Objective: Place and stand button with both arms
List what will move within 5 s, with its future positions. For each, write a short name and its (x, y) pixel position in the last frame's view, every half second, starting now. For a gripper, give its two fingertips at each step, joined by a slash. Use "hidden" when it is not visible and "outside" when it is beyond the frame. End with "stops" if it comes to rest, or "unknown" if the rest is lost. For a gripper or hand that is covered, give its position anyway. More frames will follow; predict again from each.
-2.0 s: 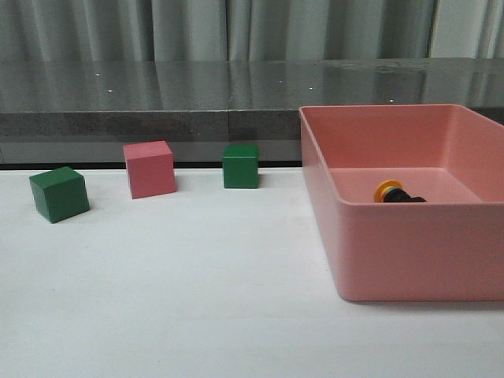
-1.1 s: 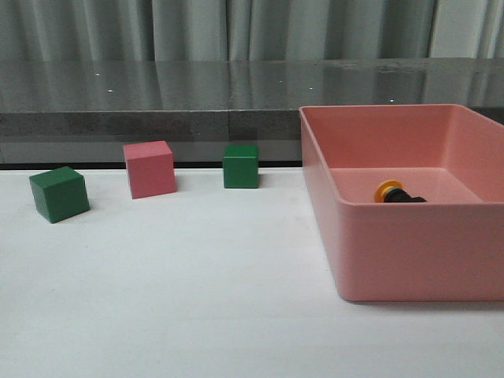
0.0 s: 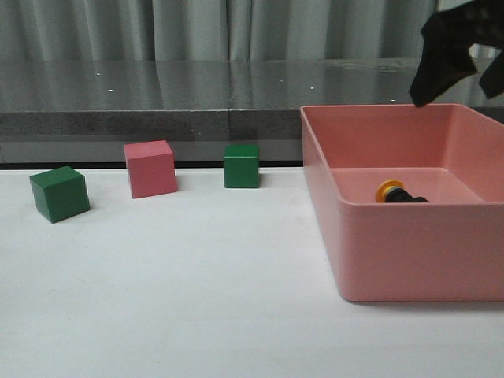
yellow-capped push button: (404, 202) (404, 202) (402, 199) (313, 211) (225, 222) (155, 235) (157, 247) stops
robot's right gripper: (424, 95)/(479, 91) (386, 193)/(434, 186) (392, 212)/(422, 207) (273, 65)/(295, 56) (157, 218)/(163, 193) (162, 253)/(168, 226) (158, 230)/(168, 201) outside outside outside outside

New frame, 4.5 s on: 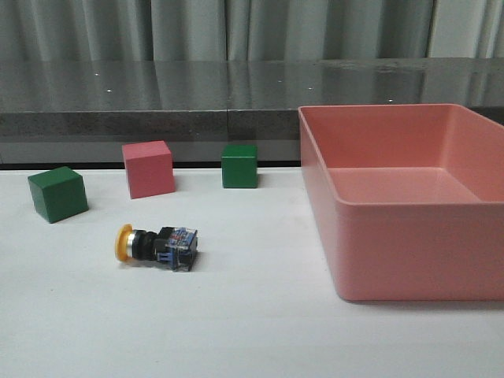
robot's left gripper: outside outside outside (109, 128)/(115, 143) (138, 135)/(142, 144) (153, 195)/(140, 217) (156, 199)/(139, 228) (165, 221)/(147, 254) (174, 237)/(156, 269) (163, 235)/(144, 266) (163, 243)/(144, 273)

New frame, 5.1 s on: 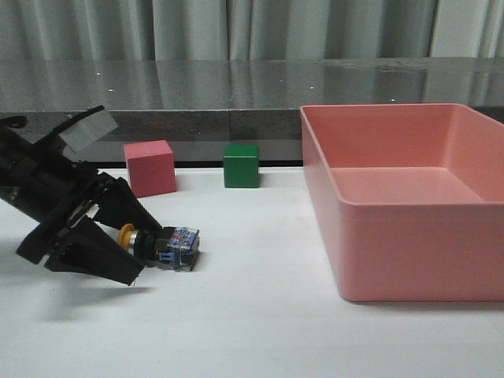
yellow-capped push button: (157, 247) (155, 218) (153, 189) (150, 160) (123, 206) (112, 224) (114, 229) stops
robot's left gripper: (164, 245)/(145, 275) (156, 245)/(147, 257) (128, 129)/(122, 138) (142, 142)/(137, 158) (111, 196)/(105, 213) (104, 208)/(96, 225) (107, 209)/(98, 229) (110, 202)/(96, 235) (27, 129)/(26, 154) outside outside

